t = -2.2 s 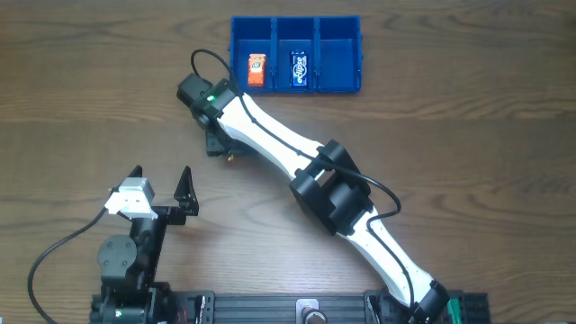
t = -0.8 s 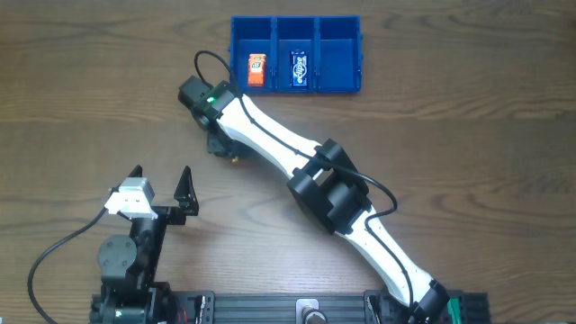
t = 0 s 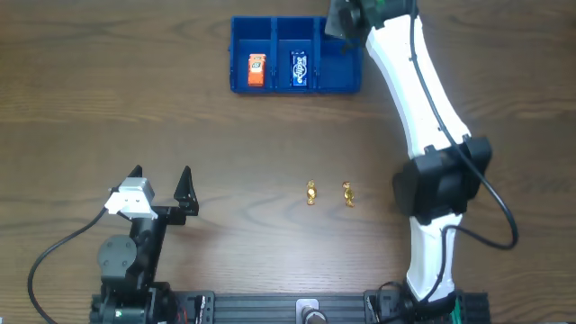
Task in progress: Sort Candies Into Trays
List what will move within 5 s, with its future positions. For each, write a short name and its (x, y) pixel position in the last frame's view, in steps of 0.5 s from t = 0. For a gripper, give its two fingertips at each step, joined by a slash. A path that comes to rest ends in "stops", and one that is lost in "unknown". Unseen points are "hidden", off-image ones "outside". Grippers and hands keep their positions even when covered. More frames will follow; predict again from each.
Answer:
gold-wrapped candy: hidden (337, 52) (336, 60) (334, 68) (332, 74) (332, 74) (332, 74) (332, 74) (332, 74) hidden (332, 74)
robot's right gripper: (347, 22)/(353, 23) (341, 44)/(346, 45) (317, 45)/(358, 49) (295, 86)/(341, 86) (295, 191)/(337, 190) (293, 190)/(331, 192) (299, 191)/(323, 192) (302, 191)/(319, 192) (308, 191)/(313, 192) (329, 83)/(335, 84) (340, 46)/(345, 46)

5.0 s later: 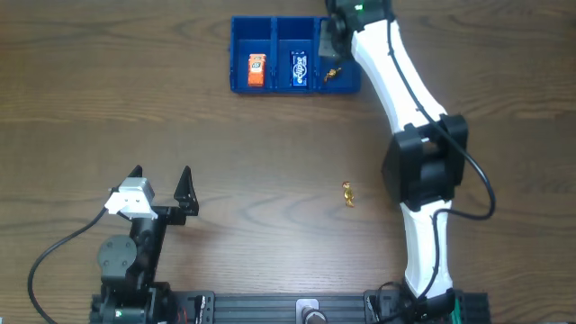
gold-wrapped candy: (348, 193) (348, 193) (348, 193) (348, 193) (348, 193) hidden hidden hidden (347, 57) (346, 57) (347, 65)
robot's right gripper: (340, 46)/(345, 46) (326, 48)/(358, 50) (335, 53)/(384, 57) (337, 190)/(379, 192) (334, 190)/(371, 193) (338, 192)/(367, 193) (346, 194)/(355, 194) (346, 177)/(351, 177) (345, 47)/(351, 47) (342, 49)/(348, 50) (324, 46)/(362, 47)

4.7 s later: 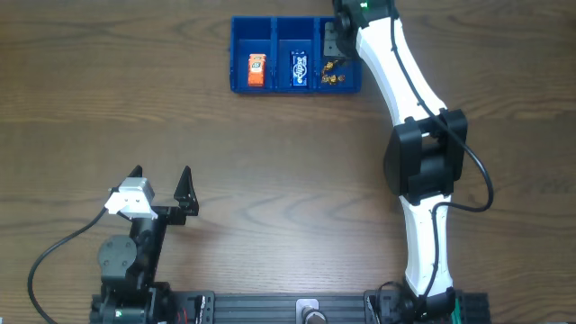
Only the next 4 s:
gold-wrapped candy: (345, 57) (348, 71) stops
robot's right gripper: (338, 49)/(352, 49) (338, 34)/(381, 37) (399, 94)/(452, 98) (402, 147)/(453, 149) (405, 152)/(456, 153) (402, 159)/(452, 159) (399, 164)/(448, 164) stops

